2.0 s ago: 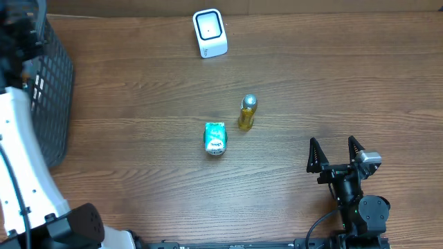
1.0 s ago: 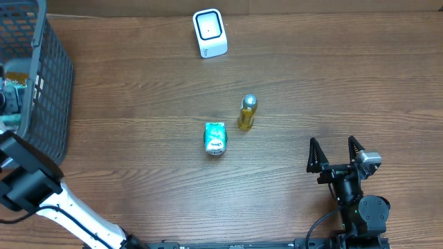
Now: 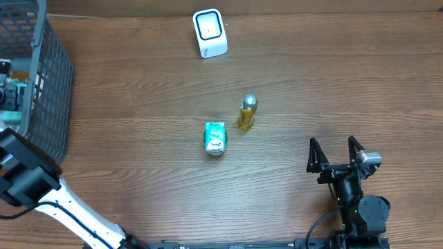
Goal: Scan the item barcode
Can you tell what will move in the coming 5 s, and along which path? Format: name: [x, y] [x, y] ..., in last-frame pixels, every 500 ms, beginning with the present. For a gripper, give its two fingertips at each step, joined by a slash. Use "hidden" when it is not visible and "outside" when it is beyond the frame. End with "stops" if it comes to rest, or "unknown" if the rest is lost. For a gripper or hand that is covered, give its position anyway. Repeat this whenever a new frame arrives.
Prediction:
beige and brown snack pouch: [12, 100] [12, 100] [12, 101] [12, 101] [11, 104] [9, 87] hidden hidden [176, 130] stops
light teal wrapped packet: [13, 102] [13, 102] [13, 103] [12, 104] [12, 108] [6, 85] hidden hidden [177, 122] [178, 124] [180, 127]
robot's left gripper: outside/[25, 101] outside/[28, 99] outside/[27, 107] outside/[24, 113] outside/[19, 114] [2, 91]/[11, 88] outside [90, 62]/[98, 59] [169, 109]/[177, 108] [169, 132]/[177, 131] [173, 129]/[183, 128]

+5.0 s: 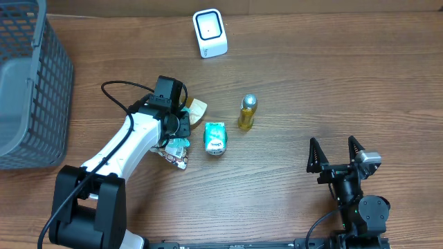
robot's left gripper: [173, 129]/[183, 128] [168, 130]/[191, 127] [165, 128]/[195, 125] [120, 80]/[158, 76] [69, 90]/[108, 81] stops
robot's right gripper: [315, 140]/[349, 138] [315, 140]/[349, 138] [315, 140]/[349, 138] [315, 140]/[349, 138] [315, 140]/[349, 138] [315, 140]/[349, 138] [315, 140]/[349, 138] [315, 140]/[349, 138] [315, 140]/[349, 138] [310, 142]/[340, 139] [314, 153]/[345, 145]

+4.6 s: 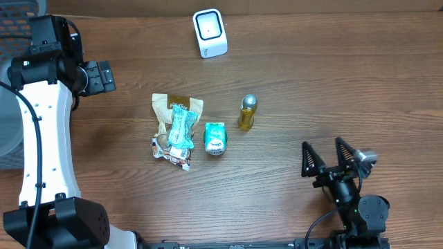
robot's right gripper: [304, 145]/[333, 141] [315, 154]/[347, 144] [297, 133]/[322, 135] [269, 141]/[279, 142] [222, 151]/[240, 149] [215, 146]/[232, 145] [219, 137]/[232, 136] [209, 136]/[240, 134] [219, 135]/[231, 135] [219, 140]/[230, 139] [217, 141]/[226, 141]

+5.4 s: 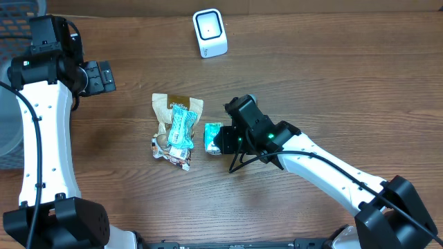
teal Kleenex tissue pack: [214, 138] [212, 138] [220, 132] [236, 130] [246, 143] [249, 153] [250, 156] [249, 154] [248, 151] [256, 112] [268, 60]
robot's right gripper: [218, 142]/[223, 142] [219, 142]/[220, 142] [224, 132]/[224, 132] [250, 134]/[250, 134] [255, 146]/[255, 146] [259, 160]/[259, 160] [259, 160]/[259, 160] [259, 160]/[259, 160] [257, 156]/[257, 156] [273, 135]/[273, 135] [283, 65]/[283, 65]

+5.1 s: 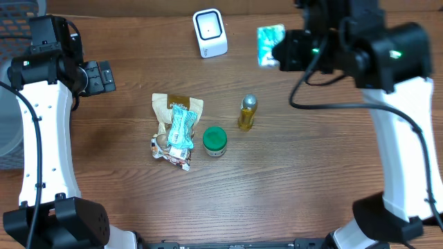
teal Kleenex tissue pack: [271, 46] hidden hidden hidden hidden hidden hidden hidden hidden [316, 75] [322, 109]
robot's right gripper: [276, 52]/[276, 52] [261, 30]/[261, 30] [240, 27]/[240, 27] [226, 19]/[226, 19] [214, 19]/[214, 19] [217, 26]/[217, 26] [216, 23]/[216, 23] [218, 10]/[218, 10] [255, 1]/[255, 1] [325, 73]/[325, 73] [328, 109]/[328, 109]

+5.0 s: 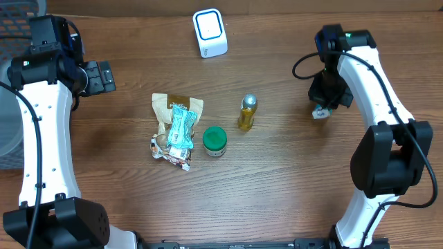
teal Kleenex tissue pack: [322, 109] [325, 110] [327, 114] [325, 122] [323, 129] [323, 129] [323, 131] [323, 131] [326, 132] [338, 131] [338, 131]
robot's right gripper: [328, 109]/[328, 109] [331, 110]/[334, 111] [331, 108]/[334, 109] [329, 123]/[329, 123] [326, 128]/[329, 129] [326, 128]/[329, 129] [325, 133]/[327, 134] [316, 121]/[318, 121] [314, 133]/[316, 133] [324, 131]/[327, 132] [324, 118]/[324, 118]

